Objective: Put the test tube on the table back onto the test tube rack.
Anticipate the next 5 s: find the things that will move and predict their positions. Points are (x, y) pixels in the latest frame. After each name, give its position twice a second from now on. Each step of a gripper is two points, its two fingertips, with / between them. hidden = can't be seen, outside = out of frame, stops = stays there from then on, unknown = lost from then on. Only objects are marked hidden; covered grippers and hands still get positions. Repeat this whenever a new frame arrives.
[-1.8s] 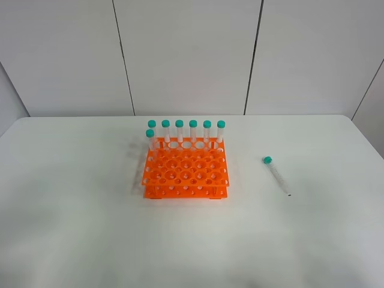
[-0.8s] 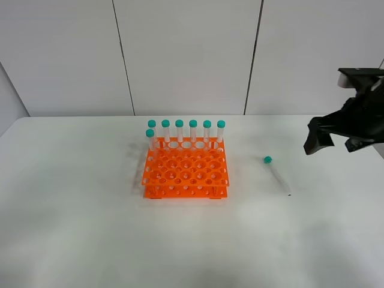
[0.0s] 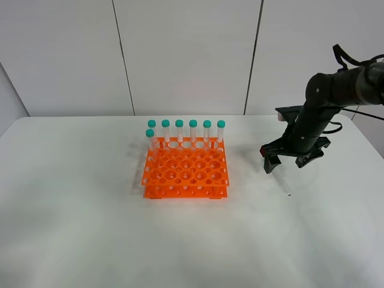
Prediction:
clear test tube with green cap: (277, 175) (277, 175) (277, 175) (277, 175) (293, 136) (299, 167) (217, 160) (202, 157) (201, 159) stops
left gripper: outside outside outside outside outside outside outside outside (30, 134)/(13, 144) (115, 119)/(99, 133) (163, 120)/(146, 135)
right gripper: (267, 173)/(299, 167) (264, 177)/(295, 172) (268, 180)/(290, 176) (276, 183)/(284, 182) (292, 146)/(298, 143) (299, 181)/(305, 177) (219, 175)/(226, 170) (203, 170)/(211, 166) (202, 171)/(209, 167) stops

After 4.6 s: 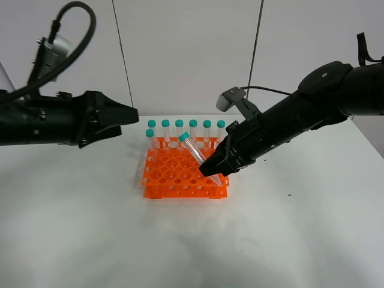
left gripper: (137, 115)/(121, 130) (169, 122)/(153, 136) (194, 127)/(177, 140) (195, 129)/(180, 140) (194, 130)/(181, 139) stops
right gripper: (202, 172)/(209, 167) (200, 170)/(207, 166) (198, 169)/(206, 165) (198, 170)/(205, 165) (199, 170)/(208, 166) (202, 168)/(222, 162) (205, 166)/(236, 158) (259, 148)/(299, 136) (310, 148)/(354, 143) (303, 146)/(346, 143) (323, 171)/(366, 168)

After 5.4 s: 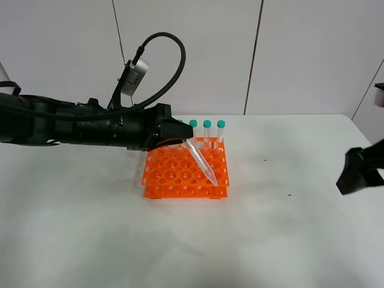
clear test tube with green cap: (198, 160) (198, 160) (196, 153) (170, 125) (142, 102) (140, 103) (166, 126) (169, 127) (167, 136) (167, 141) (167, 142)
left gripper: (192, 132)/(183, 138) (192, 132)/(183, 138) (190, 125)/(181, 131) (165, 96)/(156, 100) (137, 83)/(133, 74) (139, 93)/(138, 72) (175, 113)/(168, 98) (182, 112)/(173, 102) (180, 121)/(172, 111) (182, 128)/(174, 116) (182, 129)/(174, 117)
right gripper: (340, 192)/(383, 189) (368, 220)/(383, 219) outside outside outside outside outside outside outside outside outside

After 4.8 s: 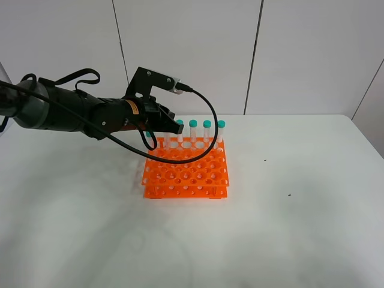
clear test tube with green cap: (167, 142) (167, 142) (167, 142) (169, 144) (168, 146) (166, 146) (168, 150) (170, 154) (170, 153) (169, 152) (167, 151)
left gripper: (182, 128)/(174, 116) (182, 130)/(175, 117) (182, 131)/(175, 117) (182, 133)/(175, 118) (180, 137)/(174, 122) (178, 136)/(172, 122) (180, 143)/(174, 128) (182, 149)/(176, 134) (183, 148)/(175, 134) (181, 146)/(174, 134) (178, 130)/(172, 119)

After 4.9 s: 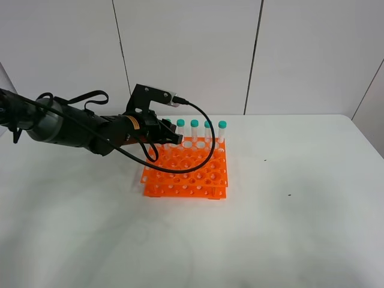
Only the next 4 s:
left gripper: (181, 139)/(175, 128) (167, 103)/(163, 92) (133, 123)/(115, 117) (87, 136)/(61, 134) (55, 150)/(26, 152) outside outside outside outside

